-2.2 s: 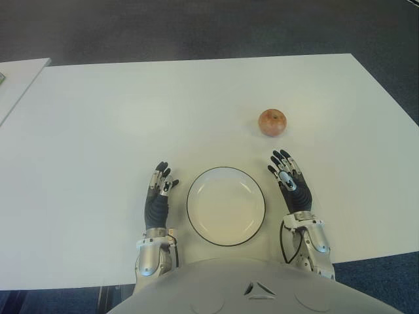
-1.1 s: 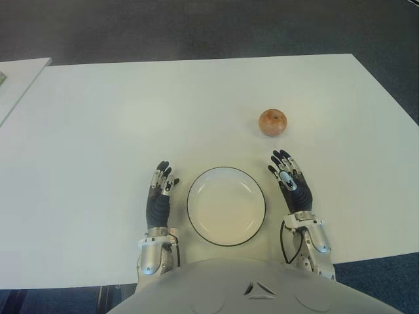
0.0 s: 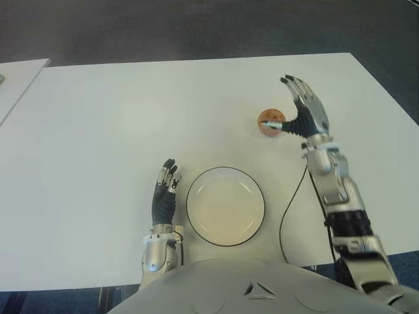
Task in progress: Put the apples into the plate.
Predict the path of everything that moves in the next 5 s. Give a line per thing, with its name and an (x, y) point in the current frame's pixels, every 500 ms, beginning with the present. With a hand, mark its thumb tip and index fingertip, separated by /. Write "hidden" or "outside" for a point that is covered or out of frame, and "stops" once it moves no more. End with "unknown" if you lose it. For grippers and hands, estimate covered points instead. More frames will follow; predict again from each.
hand on the right: (261, 123)/(286, 76) (250, 120)/(268, 81) (240, 118)/(250, 86) (241, 120)/(250, 91) (244, 124)/(254, 96) (249, 128)/(258, 101) (254, 130)/(264, 102) (255, 130)/(267, 102) (255, 129)/(267, 103) (254, 131)/(266, 105) (253, 133)/(265, 107)

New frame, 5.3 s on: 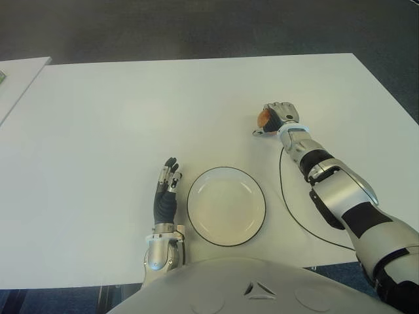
red apple: (271, 122) (271, 122) (272, 122) (273, 116) (272, 91) (261, 98) (247, 113) (238, 137) (235, 167) (227, 187) (228, 200)
hand on the right: (253, 133)/(264, 108) (252, 133)/(264, 108) (254, 133)/(266, 108) (254, 127)/(266, 102) (250, 103)/(263, 76) (243, 115)/(249, 85) (235, 135)/(232, 102) (230, 164)/(219, 127) (237, 198)/(213, 160) (233, 217)/(204, 183) (236, 228)/(206, 198)

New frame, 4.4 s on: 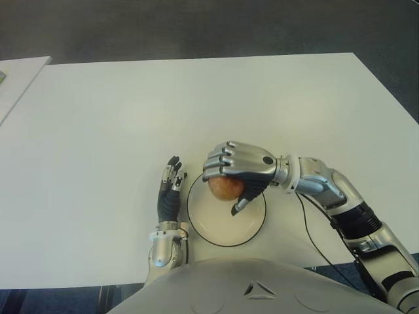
red apple: (227, 184) (228, 200) (227, 198) (227, 198) (224, 199) (219, 198) (215, 198) (209, 196) (207, 194) (214, 190) (224, 186)
hand on the left: (181, 171)/(175, 156) (183, 171)/(175, 156) (183, 171)/(176, 156) (184, 171)/(177, 156) (183, 168)/(175, 153) (180, 164)/(171, 147) (177, 160)/(167, 142) (174, 156)/(163, 138) (169, 151)/(159, 134) (163, 142)/(152, 127) (158, 140)/(146, 126)
hand on the right: (232, 214)/(204, 179) (236, 229)/(206, 198) (235, 226)/(206, 196) (235, 228)/(207, 197) (233, 224)/(204, 192) (231, 215)/(199, 181) (228, 206)/(195, 170) (219, 195)/(189, 155) (210, 175)/(191, 134) (219, 130)/(217, 100) (239, 121)/(243, 101)

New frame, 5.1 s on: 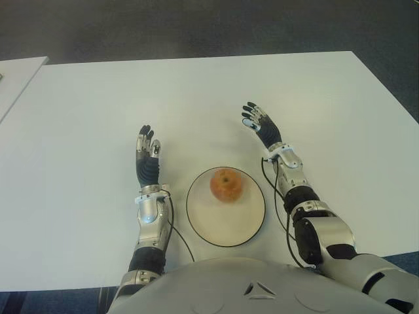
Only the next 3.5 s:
red apple: (227, 185) (236, 183) (224, 185) (225, 185) (228, 184) (231, 184) (227, 184) (226, 184)
hand on the left: (156, 140)/(145, 126) (157, 137)/(145, 122) (153, 136)/(141, 121) (150, 141)/(137, 124) (147, 148)/(133, 128) (143, 154)/(128, 133) (141, 160)/(126, 138) (140, 165)/(124, 146)
hand on the right: (244, 121)/(248, 103) (238, 117)/(243, 97) (243, 119)/(246, 99) (247, 124)/(248, 103) (251, 130)/(251, 109) (255, 136)/(254, 115) (261, 139)/(262, 117) (261, 141)/(265, 120)

